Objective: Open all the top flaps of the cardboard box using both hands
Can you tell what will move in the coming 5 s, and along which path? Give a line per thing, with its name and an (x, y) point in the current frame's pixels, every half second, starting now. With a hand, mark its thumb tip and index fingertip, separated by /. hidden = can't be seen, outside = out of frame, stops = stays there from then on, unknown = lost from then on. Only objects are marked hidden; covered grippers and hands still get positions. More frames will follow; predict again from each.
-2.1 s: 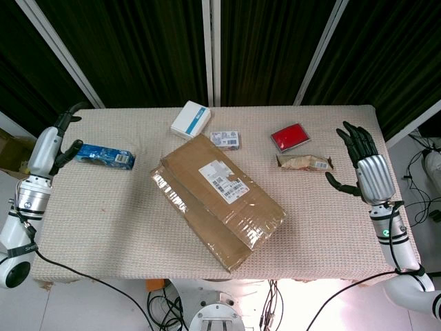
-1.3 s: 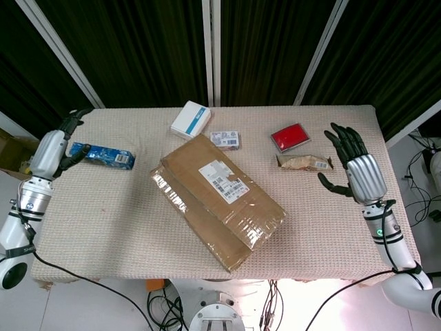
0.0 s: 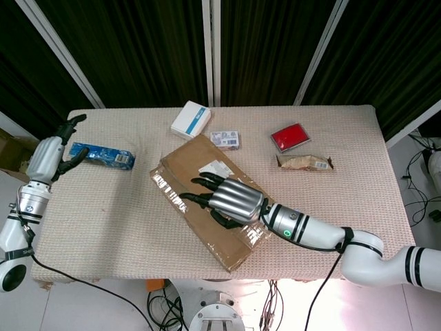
left robot hand: (87, 149)/(86, 116) (84, 150)/(83, 117) (88, 152)/(87, 120) (94, 154)/(93, 122) (108, 165)/(109, 128) (167, 185)/(174, 144) (234, 194)/(245, 154) (233, 192)/(242, 153) (229, 194)/(238, 155) (217, 201)/(228, 157) (188, 211)/(199, 163)
right robot hand: (212, 212)/(180, 196) (212, 217)/(181, 203) (225, 199)/(192, 178) (262, 166)/(235, 139) (296, 142)/(275, 115) (314, 137)/(299, 108) (334, 141)/(320, 101) (331, 146)/(315, 108) (330, 146)/(315, 108) (328, 149)/(311, 110) (320, 155)/(303, 117)

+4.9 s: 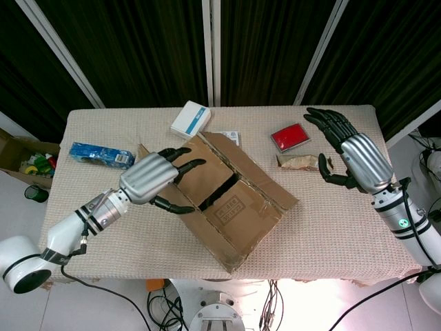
brown cardboard box: (216, 202) (216, 202) (216, 202) (216, 202) (216, 202) (216, 202) (215, 201) (212, 197) (209, 194) stops
left robot hand: (194, 210)/(205, 161) (165, 219)/(176, 168) (171, 206)/(180, 154) (197, 200)/(206, 153) (189, 198)/(217, 156) (204, 207)/(231, 165) (208, 206)/(229, 166) (206, 194)/(223, 158) (200, 179)/(211, 141) (181, 141)/(177, 96) (161, 120)/(138, 71)
right robot hand: (321, 154)/(304, 116) (316, 161)/(297, 123) (323, 159)/(305, 121) (326, 157)/(310, 119) (332, 154)/(316, 116) (334, 154)/(318, 116) (337, 152)/(322, 114) (340, 151)/(325, 114) (337, 152)/(322, 115) (336, 153)/(321, 117) (311, 164)/(292, 131)

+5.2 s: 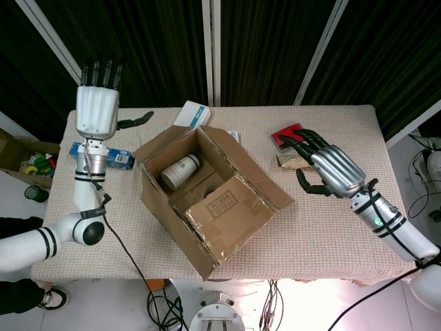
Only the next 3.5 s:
left robot hand: (153, 112)/(121, 63) (111, 147)/(84, 103) (68, 183)/(45, 143) (68, 194)/(53, 152) (70, 199)/(58, 159) (81, 199)/(69, 159) (85, 200)/(73, 160) (85, 203)/(74, 163)
right robot hand: (298, 170)/(278, 137) (252, 181)/(232, 156) (207, 192)/(187, 174) (210, 192)/(187, 172) (214, 190)/(188, 169) (230, 208)/(201, 182) (247, 227)/(216, 199) (265, 232)/(236, 214)

